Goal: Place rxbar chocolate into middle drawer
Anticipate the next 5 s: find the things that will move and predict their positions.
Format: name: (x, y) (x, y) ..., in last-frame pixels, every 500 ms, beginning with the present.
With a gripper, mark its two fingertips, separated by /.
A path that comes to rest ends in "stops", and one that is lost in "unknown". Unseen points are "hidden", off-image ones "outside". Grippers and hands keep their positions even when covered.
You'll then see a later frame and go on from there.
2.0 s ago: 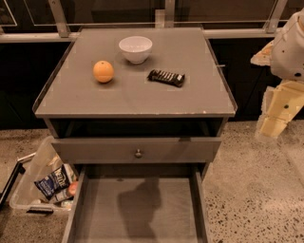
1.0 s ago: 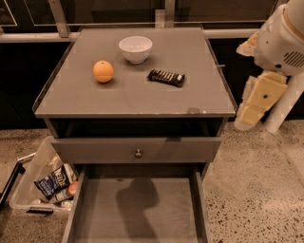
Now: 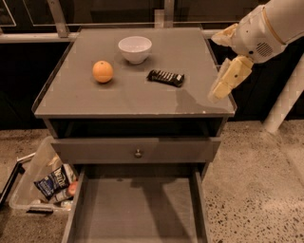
robot gripper: (212, 99)/(212, 38) (199, 96)/(201, 41) (195, 96)/(199, 42) (182, 94)/(192, 47) (174, 91)/(186, 48) (171, 89)/(183, 52) (163, 88)/(174, 57) (162, 89)/(172, 60) (161, 89)/(170, 63) (161, 86)/(166, 69) (161, 84)/(164, 72)

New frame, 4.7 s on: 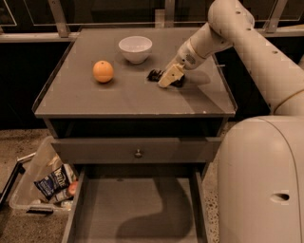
black rxbar chocolate bar: (166, 78) (165, 78) (165, 78) (167, 78) (171, 77) (179, 79) (194, 89) (202, 114) (198, 140) (191, 155) (183, 160)
robot gripper: (161, 85)/(165, 71) (161, 83)/(164, 73) (161, 82)/(163, 74) (164, 82)/(166, 73) (167, 81)/(169, 70) (175, 83)/(178, 71) (190, 94)/(194, 78) (196, 120)/(201, 104) (192, 145)/(197, 129) (186, 160)/(191, 145) (179, 165)/(184, 150)

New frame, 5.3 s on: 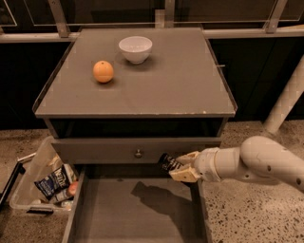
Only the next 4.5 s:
black rxbar chocolate bar: (177, 169) (169, 178) (166, 183) (165, 186) (160, 193) (158, 199) (156, 203) stops
robot gripper: (171, 174)/(176, 160) (164, 183)/(170, 168) (161, 188)/(168, 174) (160, 191)/(166, 177) (155, 198)/(162, 184) (154, 206)/(160, 192) (152, 209)/(158, 195) (152, 209)/(158, 196) (152, 209)/(158, 196) (150, 211)/(159, 195)

